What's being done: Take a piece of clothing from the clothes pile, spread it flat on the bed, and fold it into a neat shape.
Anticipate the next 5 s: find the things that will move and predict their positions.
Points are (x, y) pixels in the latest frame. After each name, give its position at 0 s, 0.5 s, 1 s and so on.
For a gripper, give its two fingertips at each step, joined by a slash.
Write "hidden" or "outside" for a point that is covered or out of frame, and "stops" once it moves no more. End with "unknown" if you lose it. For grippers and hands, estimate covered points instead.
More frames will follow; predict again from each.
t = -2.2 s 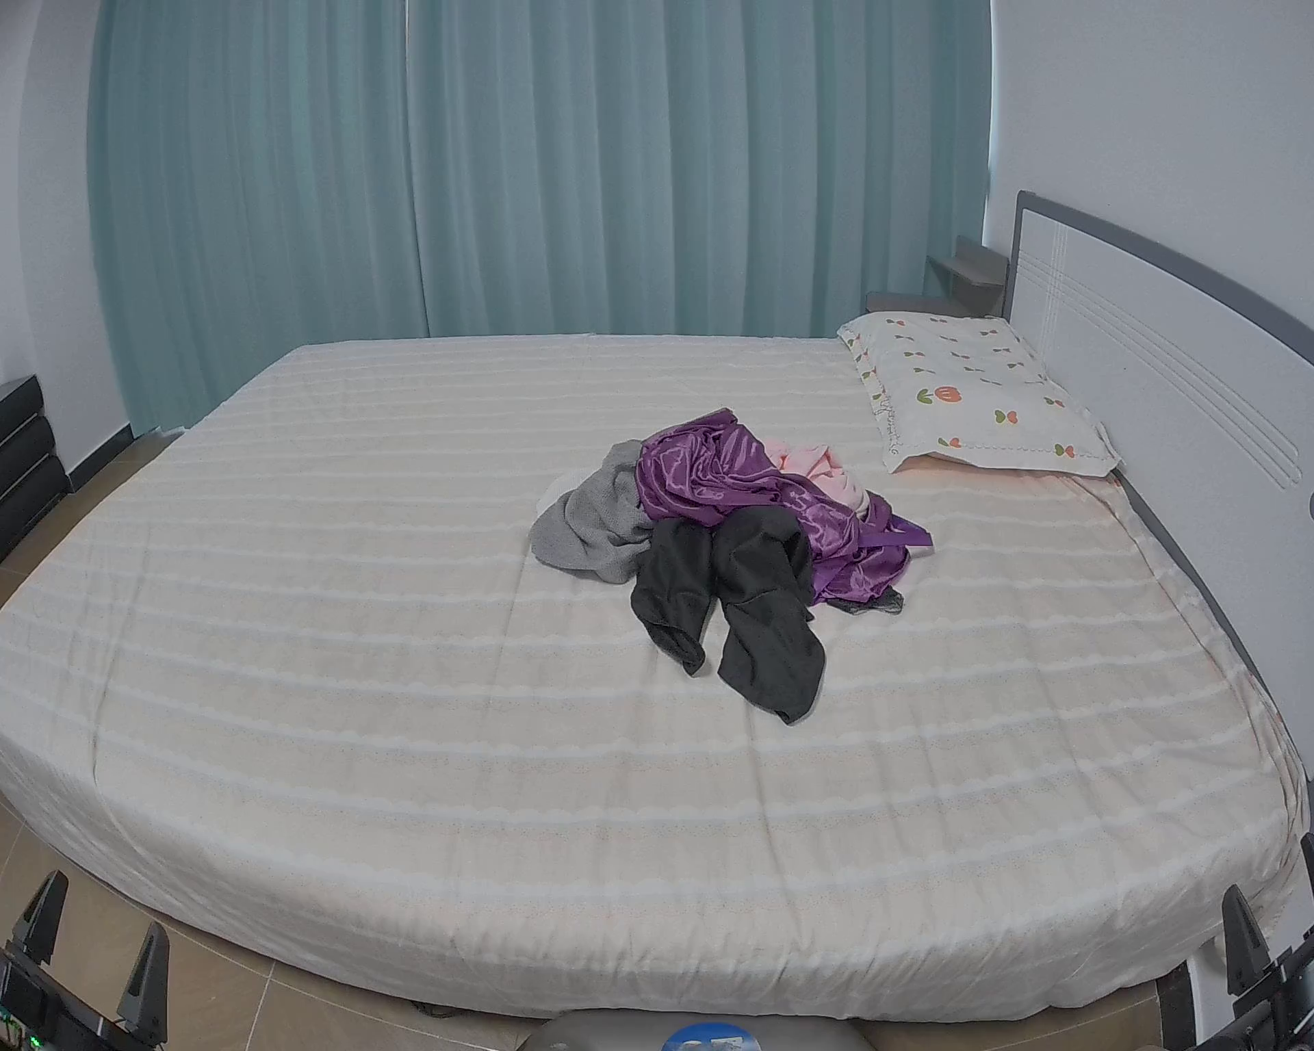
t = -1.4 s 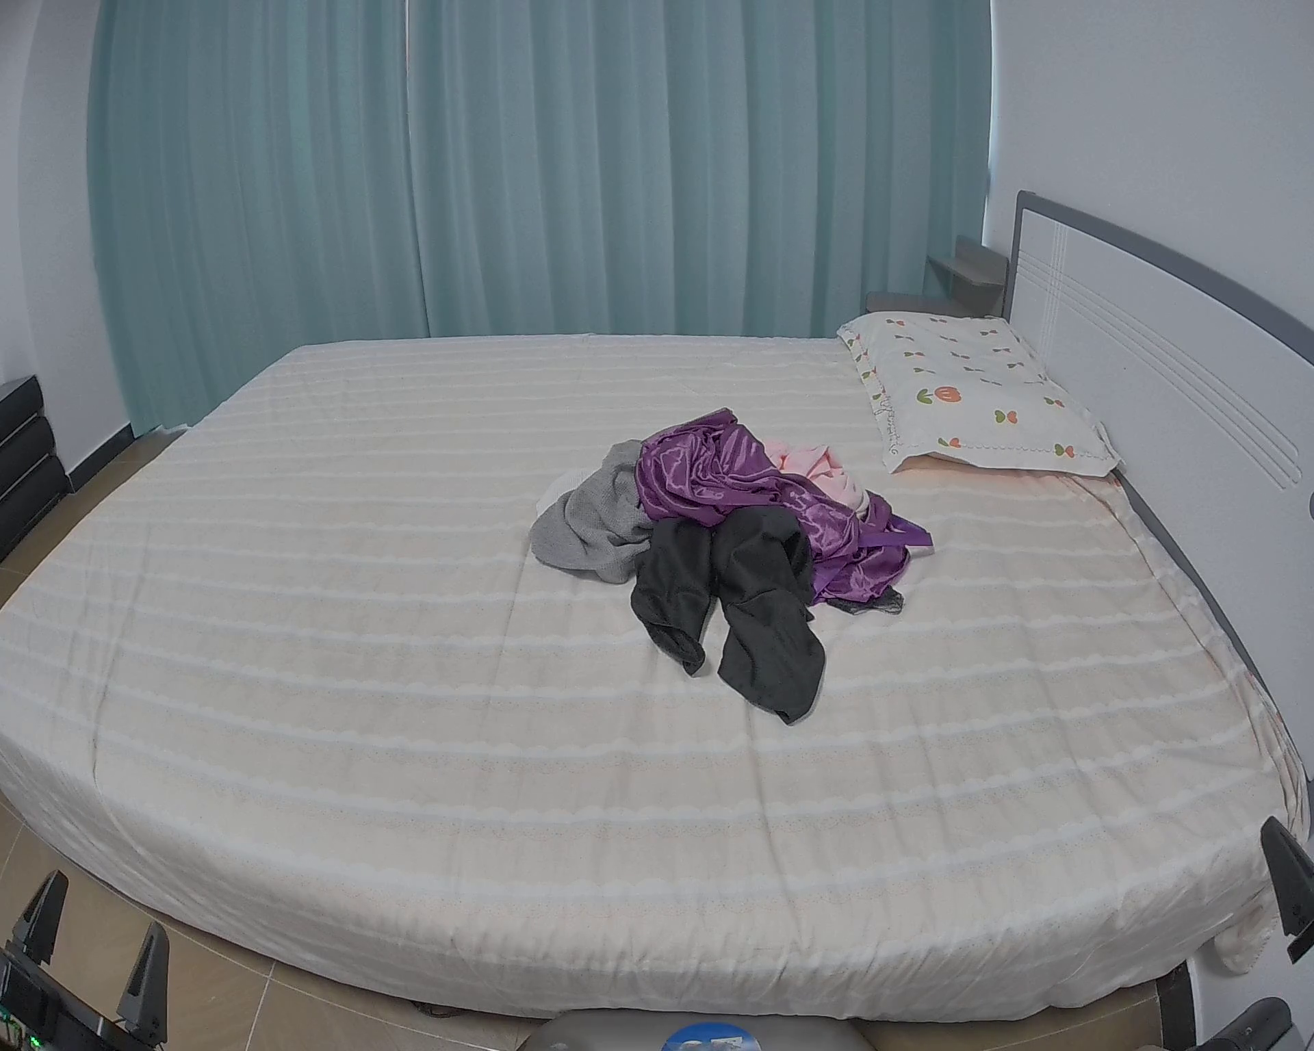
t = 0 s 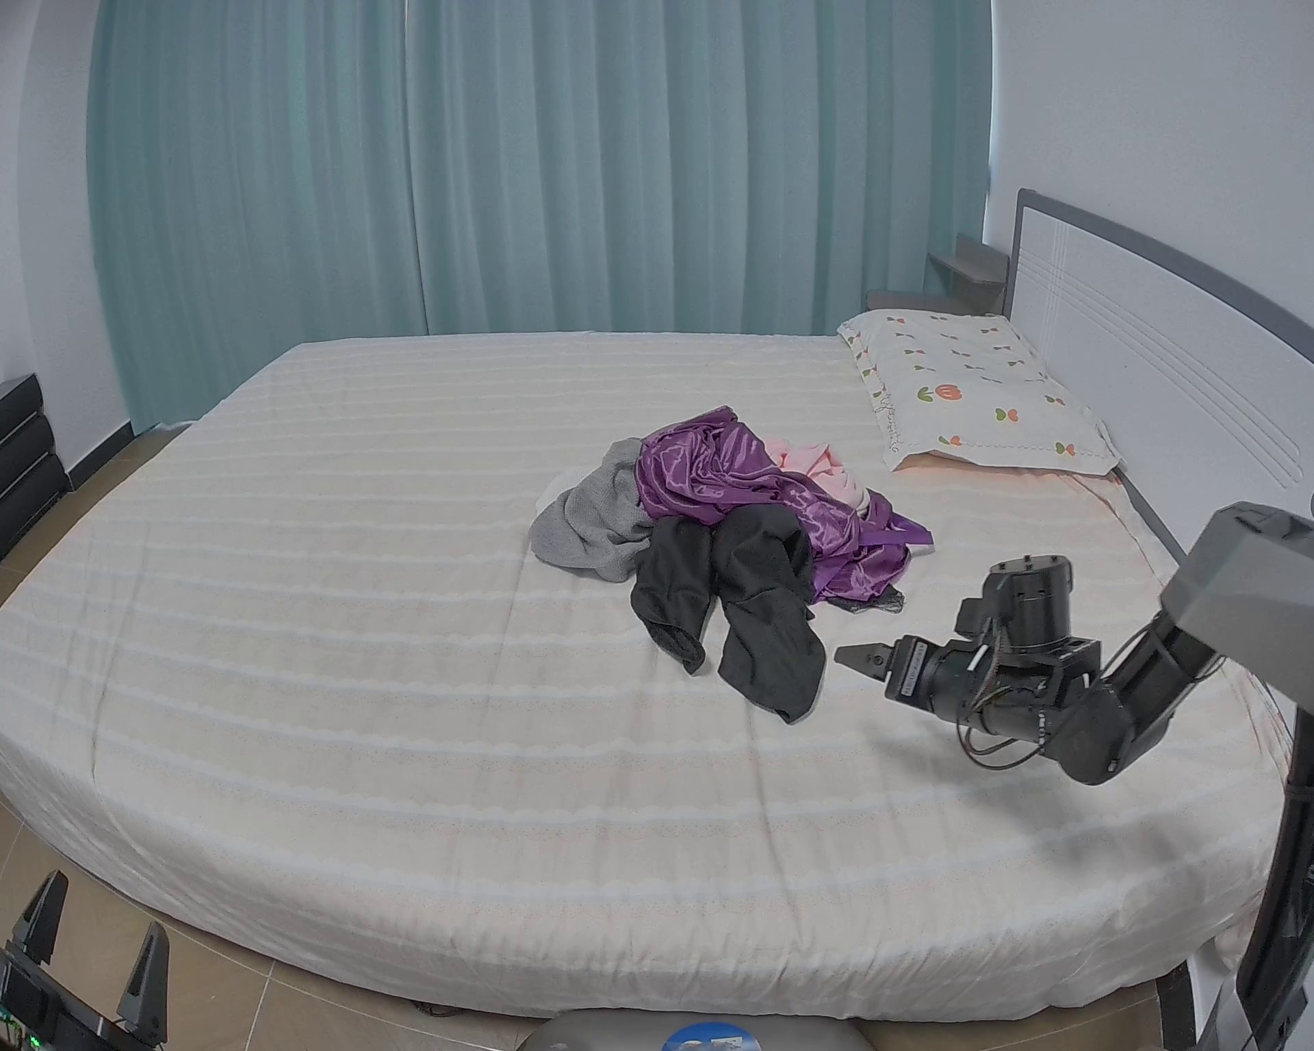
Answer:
black T-shirt: (735, 595) (735, 595) (735, 595) (739, 601) (757, 631) (776, 660) (794, 684) (811, 689) (828, 693) (842, 699) (854, 706)
robot's left gripper: (63, 874)/(155, 925) (63, 874)/(156, 925) (63, 874)/(156, 925) (63, 874)/(155, 925) (63, 874)/(156, 925) (63, 874)/(156, 925) (66, 870)/(162, 930) (53, 793)/(127, 856) (199, 841)/(283, 912) (323, 823)/(417, 879) (464, 792)/(568, 833)
robot's right gripper: (842, 656)/(913, 684) (764, 668)/(837, 695) (746, 657)/(818, 685) (771, 669)/(775, 671) (800, 687)/(804, 690) (858, 678)/(862, 681) (904, 665)/(908, 666) (929, 638)/(932, 640) (943, 639)/(945, 640) (949, 628)/(951, 629) (965, 621)/(967, 621)

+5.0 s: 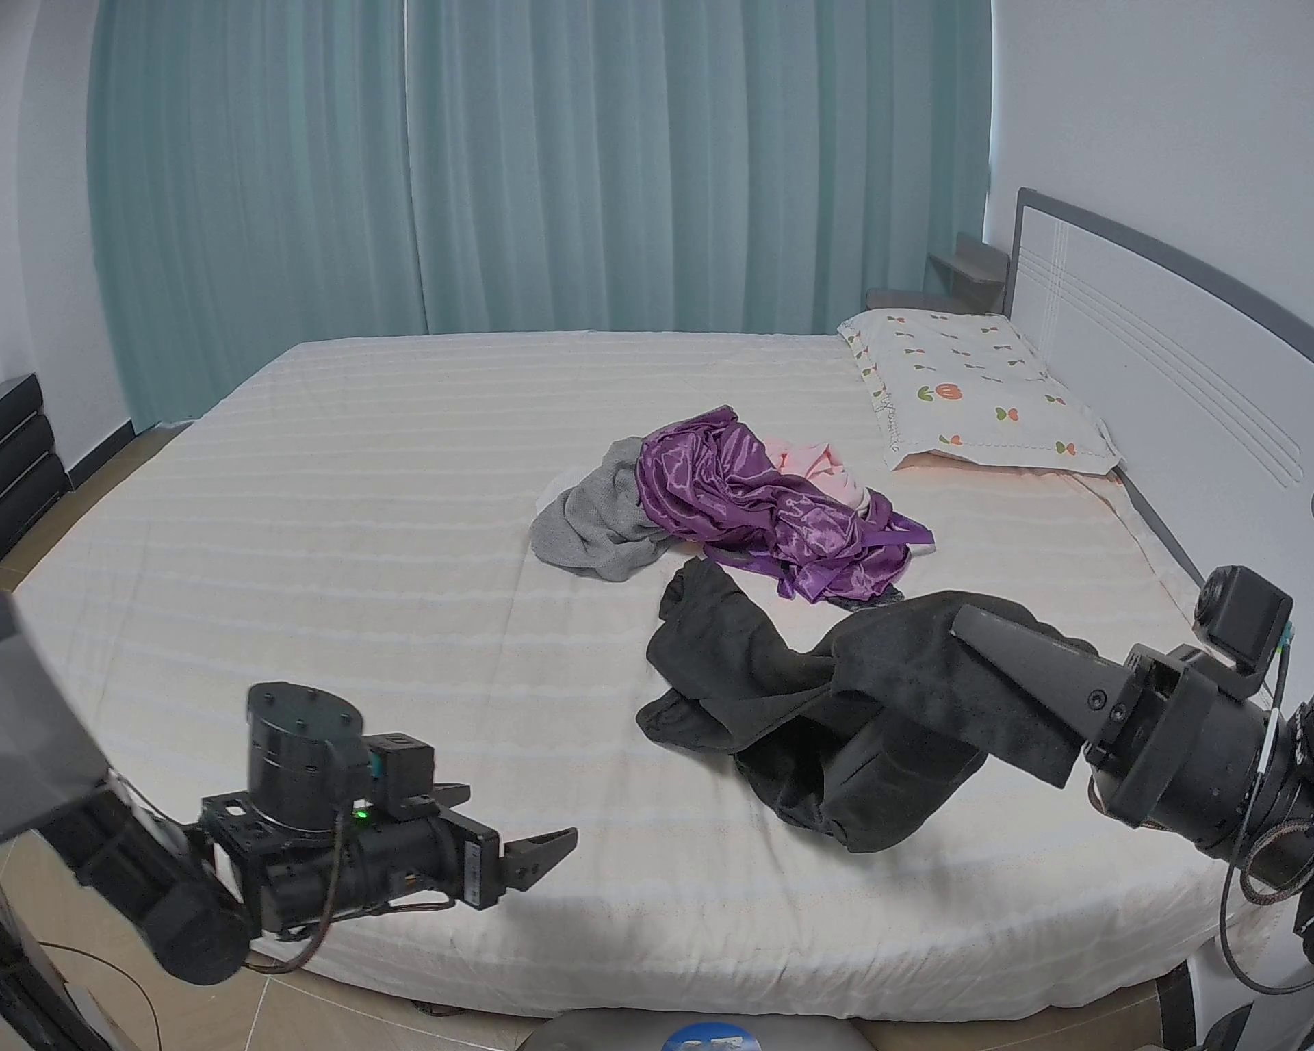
black T-shirt: (854, 706) (862, 716) (841, 681) (831, 669) (829, 672) (826, 699) (798, 699) (764, 693) (736, 696) (719, 710) (710, 681)
robot's left gripper: (464, 792)/(568, 833) (543, 763)/(642, 791) (582, 772)/(667, 799) (605, 772)/(685, 799) (642, 777)/(648, 778) (579, 688)/(585, 688) (469, 456)/(475, 453) (442, 509)/(447, 504) (467, 681)/(472, 677) (468, 709)/(473, 705) (469, 701)/(474, 698)
robot's right gripper: (965, 621)/(967, 621) (967, 610)/(967, 608) (897, 545)/(899, 545) (878, 511)/(880, 512) (901, 506)/(903, 507) (966, 474)/(968, 478) (993, 258)/(997, 263) (954, 418)/(958, 421) (914, 620)/(917, 623) (908, 640)/(911, 643) (906, 639)/(910, 642)

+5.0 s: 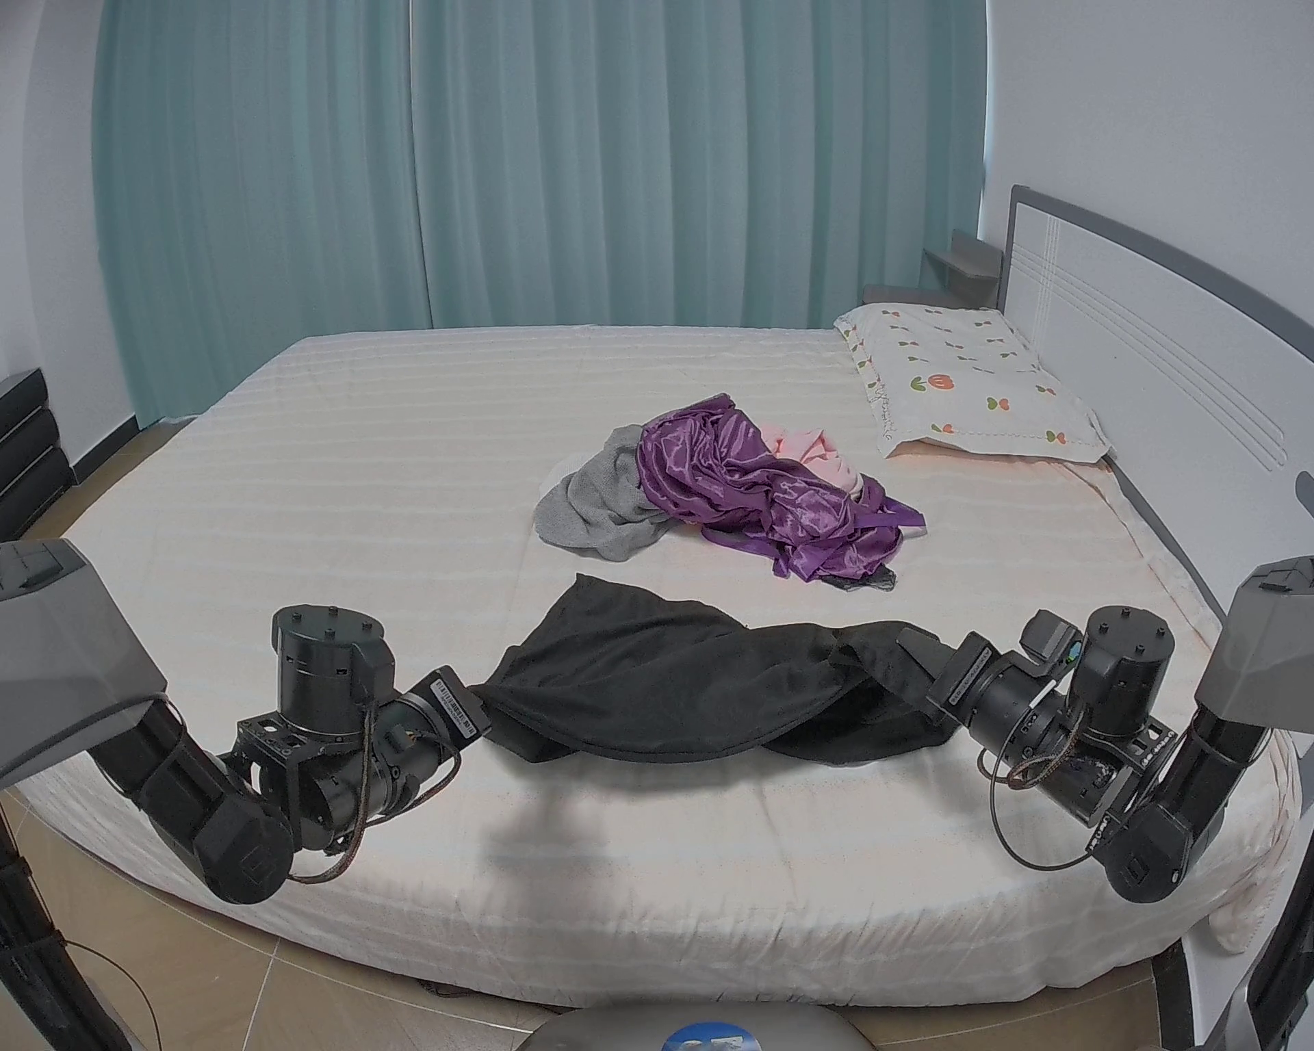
black T-shirt: (710, 681) (717, 676) (742, 670) (754, 672) (758, 677) (761, 681) (764, 686) (782, 683) (799, 680) (817, 677) (801, 688)
robot's left gripper: (469, 701)/(474, 698) (467, 694)/(473, 689) (463, 680)/(468, 676) (462, 676)/(467, 671) (461, 675)/(466, 671) (461, 676)/(466, 671) (460, 678)/(465, 673) (454, 696)/(459, 692) (445, 715)/(450, 711) (390, 632)/(396, 627) (436, 407)/(442, 400)
robot's right gripper: (906, 639)/(910, 642) (907, 631)/(910, 634) (919, 616)/(922, 620) (925, 607)/(928, 610) (925, 602)/(929, 605) (925, 602)/(928, 606) (924, 607)/(928, 610) (948, 661)/(952, 664) (988, 676)/(991, 679) (1081, 521)/(1082, 525) (1050, 357)/(1054, 362)

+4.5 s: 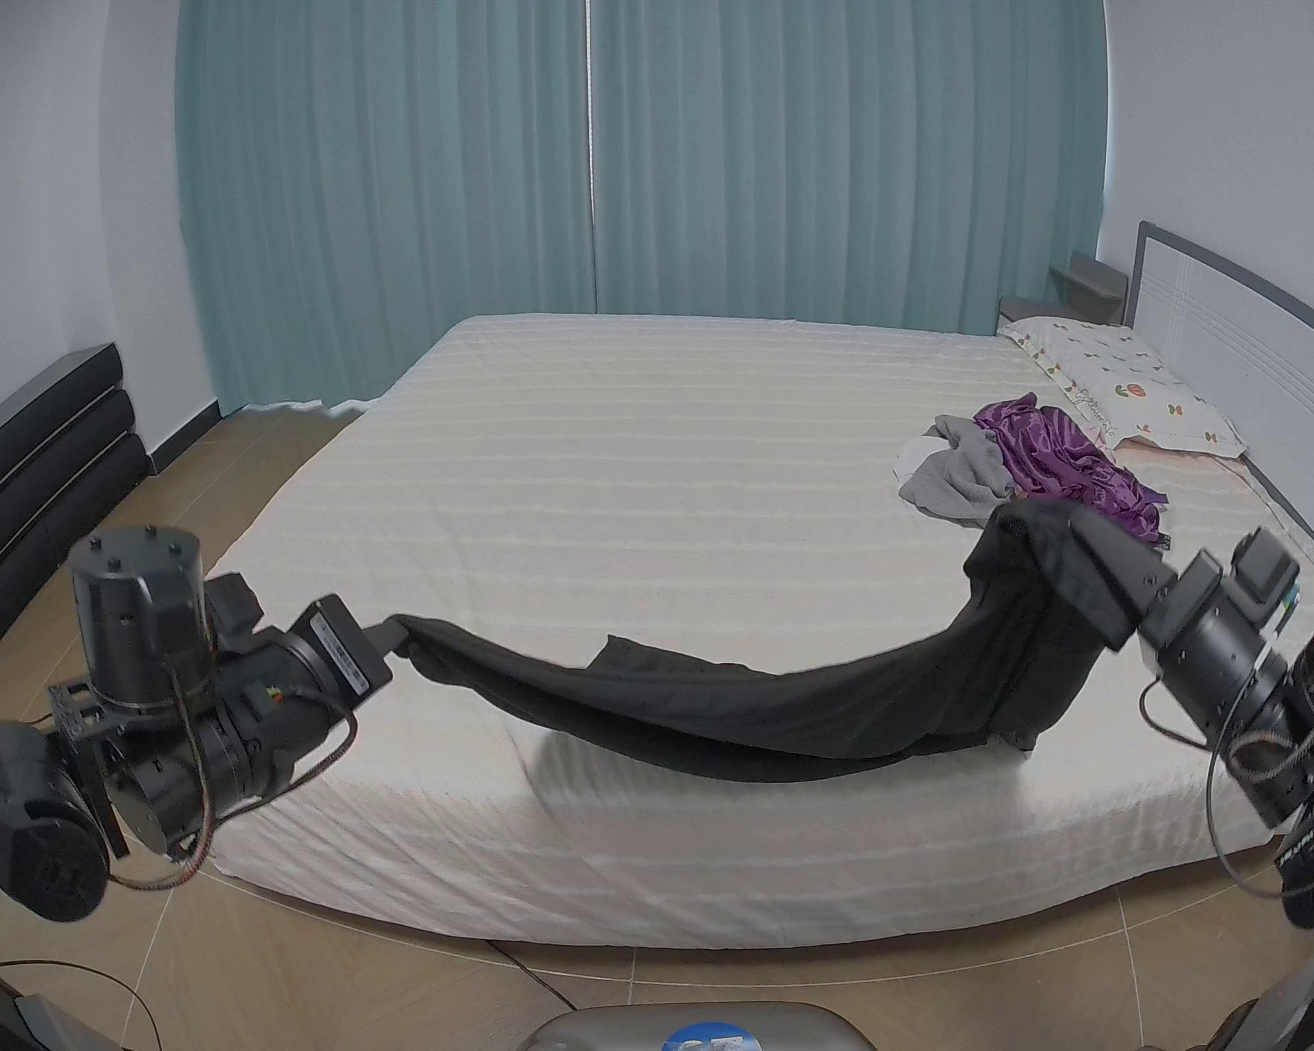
black T-shirt: (817, 677) (801, 688) (784, 699) (768, 710) (771, 726) (774, 732) (774, 733) (774, 733) (768, 719) (758, 709) (717, 711)
robot's left gripper: (390, 632)/(396, 627) (436, 407)/(442, 400) (505, 446)/(510, 440) (536, 546)/(540, 542) (511, 622)/(573, 562) (467, 610)/(524, 548) (450, 704)/(515, 641) (443, 756)/(502, 677) (435, 790)/(494, 711) stops
robot's right gripper: (1081, 521)/(1082, 525) (1050, 357)/(1054, 362) (994, 389)/(998, 393) (933, 477)/(937, 480) (884, 519)/(937, 555) (915, 530)/(971, 570) (934, 618)/(986, 663) (976, 672)/(1019, 727) (972, 706)/(1016, 760) stops

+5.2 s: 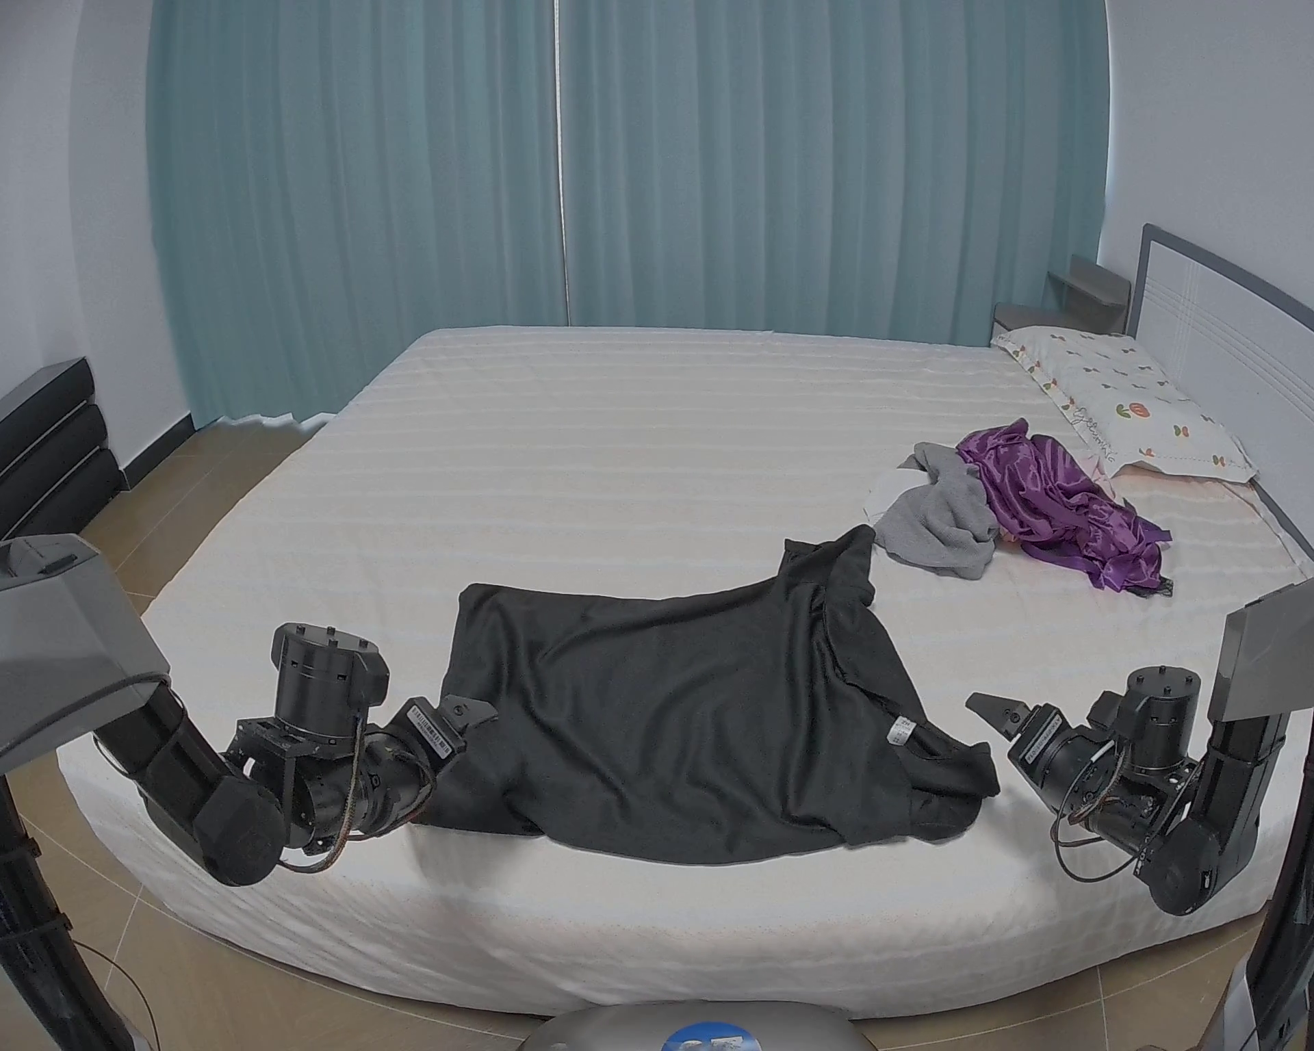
black T-shirt: (692, 712) (682, 725) (683, 748) (684, 772) (684, 772) (696, 762) (696, 762) (699, 757) (703, 736) (703, 719) (702, 718)
robot's left gripper: (422, 782)/(487, 711) (396, 793)/(465, 731) (393, 787)/(459, 725) (389, 821)/(463, 773) (417, 809)/(432, 799) (405, 749)/(409, 746) (407, 739)/(410, 735) (405, 733)/(409, 729) (401, 683)/(404, 679) (394, 661)/(396, 656) (378, 704)/(415, 634)
robot's right gripper: (972, 702)/(1016, 756) (970, 709)/(1014, 763) (966, 718)/(1011, 771) (963, 725)/(1009, 777) (962, 729)/(1008, 781) (940, 747)/(985, 796) (920, 768)/(975, 800) (933, 770)/(936, 771) (963, 644)/(966, 646) (968, 603)/(971, 605) (940, 621)/(988, 663)

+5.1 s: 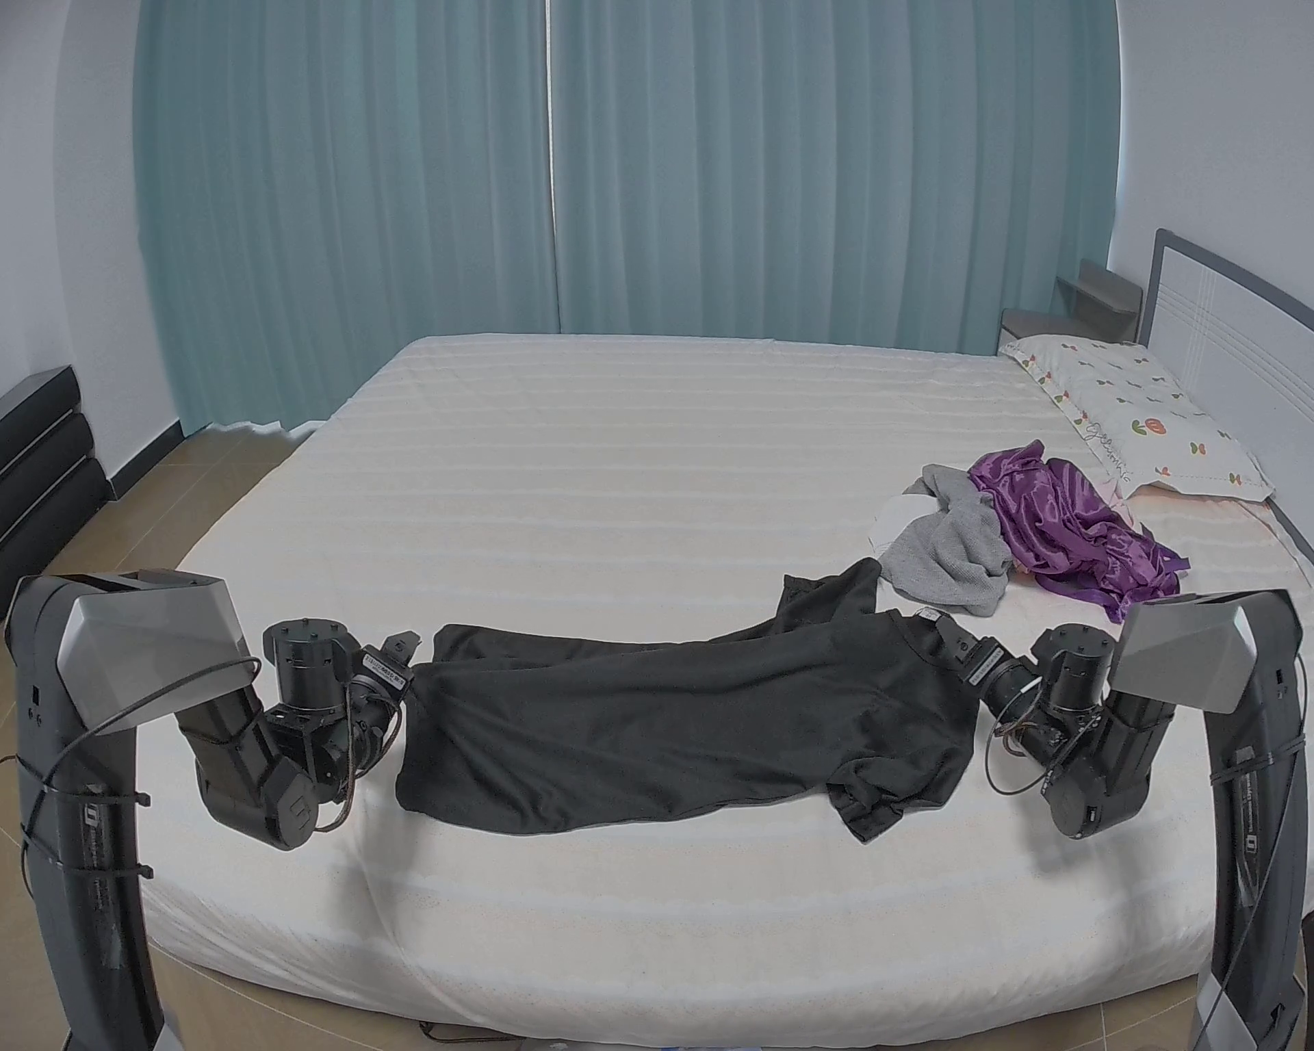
robot's left gripper: (374, 710)/(413, 638) (351, 727)/(401, 658) (385, 783)/(447, 725) (394, 802)/(459, 748) (419, 784)/(434, 773) (402, 776)/(406, 773) (370, 764)/(375, 761) (359, 744)/(364, 740) (346, 744)/(351, 740) (350, 736)/(355, 733) (369, 747)/(373, 743)
robot's right gripper: (947, 624)/(994, 667) (982, 668)/(1026, 716) (945, 726)/(993, 772) (937, 748)/(986, 792) (932, 757)/(983, 800) (932, 758)/(982, 801) (915, 757)/(967, 799) (919, 757)/(925, 762) (976, 752)/(979, 756) (973, 716)/(976, 719) (921, 668)/(960, 712)

